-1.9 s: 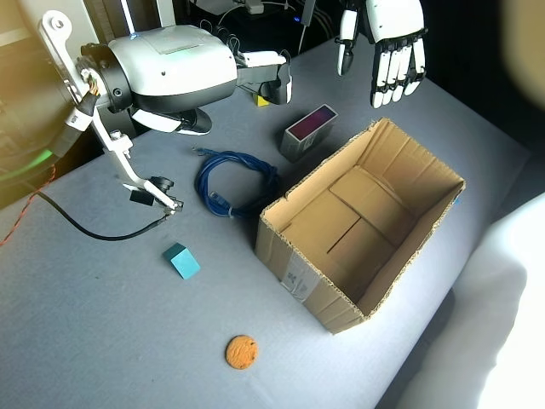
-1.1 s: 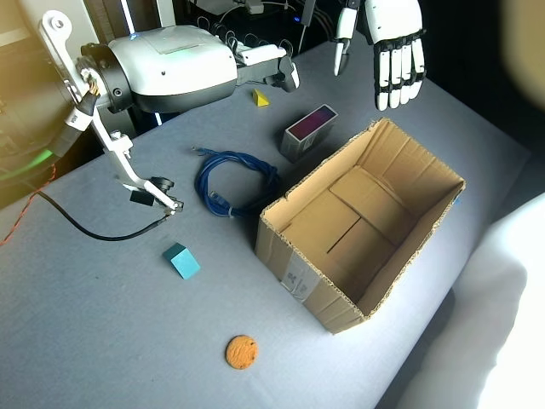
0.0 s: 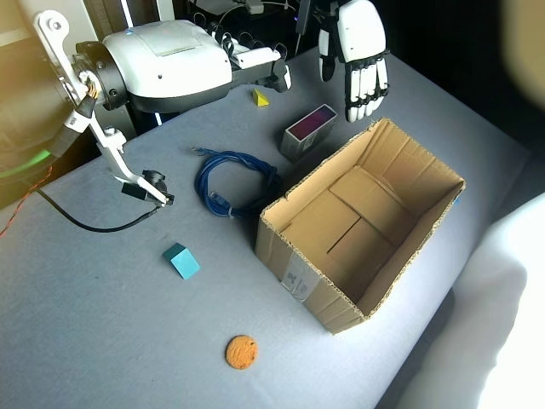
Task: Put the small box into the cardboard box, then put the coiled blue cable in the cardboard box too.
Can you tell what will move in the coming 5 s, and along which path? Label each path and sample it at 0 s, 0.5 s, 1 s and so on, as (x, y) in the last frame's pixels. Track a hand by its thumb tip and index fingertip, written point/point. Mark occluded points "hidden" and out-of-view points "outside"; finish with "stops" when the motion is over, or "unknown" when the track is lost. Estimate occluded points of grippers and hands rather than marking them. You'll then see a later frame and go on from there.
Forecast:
small white and maroon box: (308, 133) (308, 133) (308, 133) (304, 131) (303, 131) (303, 130) (304, 128) (312, 121) (325, 113) (359, 103) (384, 101)
right robot hand: (325, 80)/(351, 121) (316, 87)/(345, 126) (304, 92)/(336, 130) (296, 96)/(327, 134) (292, 102)/(325, 139) (287, 108)/(324, 145) (286, 112)/(324, 146) (299, 106)/(329, 133) (317, 99)/(341, 119) (349, 89)/(373, 109) (373, 88)/(398, 107)

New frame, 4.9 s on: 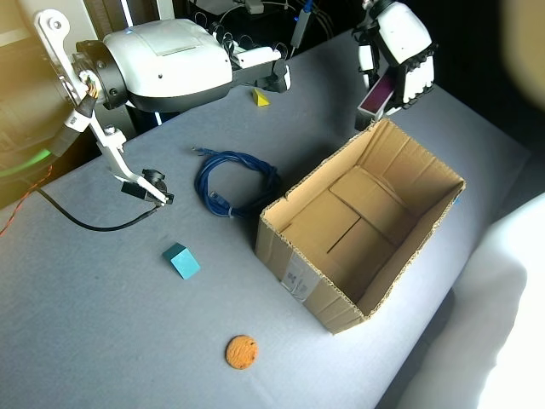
small white and maroon box: (379, 101) (405, 99) (432, 98) (423, 109) (392, 129) (388, 134) (366, 171) (359, 181) stops
left robot hand: (210, 94)/(283, 90) (210, 94)/(281, 92) (210, 94)/(282, 91) (210, 94)/(283, 92) (210, 94)/(281, 93) (211, 94)/(284, 92) (200, 97)/(274, 94) (181, 115)/(256, 106) (162, 137)/(238, 120) (161, 168)/(231, 154) (169, 186)/(240, 168)
right robot hand: (368, 89)/(393, 107) (393, 85)/(420, 105) (418, 80)/(444, 103) (411, 86)/(431, 114) (384, 104)/(397, 136) (380, 109)/(393, 142) (375, 125)/(425, 157) (374, 117)/(436, 148) (375, 101)/(441, 132) (376, 86)/(431, 118) (350, 73)/(381, 110)

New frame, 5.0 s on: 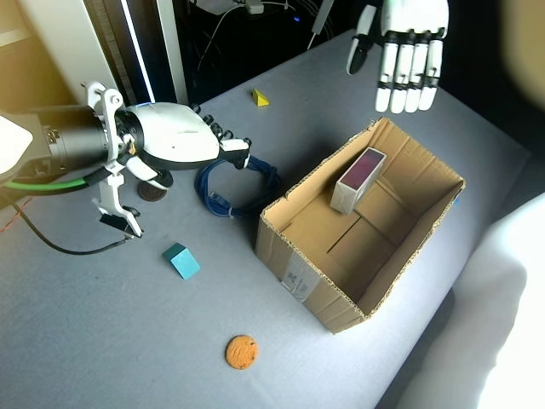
coiled blue cable: (238, 183) (238, 183) (238, 183) (239, 184) (239, 185) (235, 183) (240, 164) (254, 136) (267, 108) (322, 104) (358, 149)
left robot hand: (169, 186)/(240, 168) (189, 199)/(256, 184) (195, 203)/(258, 188) (195, 207)/(254, 194) (193, 209)/(247, 198) (195, 203)/(232, 198) (205, 189)/(232, 183) (221, 171)/(246, 160) (236, 153)/(260, 137) (281, 156)/(305, 142) (312, 192)/(332, 187)
right robot hand: (350, 73)/(381, 110) (328, 53)/(334, 87) (323, 50)/(327, 83) (320, 50)/(323, 83) (315, 50)/(318, 85) stops

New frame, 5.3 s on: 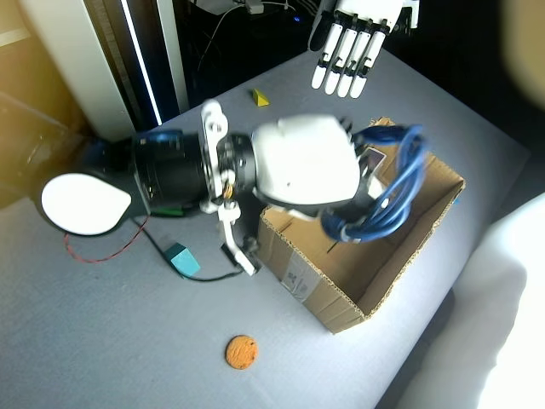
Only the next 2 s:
coiled blue cable: (375, 183) (372, 200) (361, 210) stops
left robot hand: (328, 218)/(344, 219) (331, 220)/(355, 227) (345, 196)/(422, 209) (338, 168)/(417, 168) (268, 135)/(338, 131)

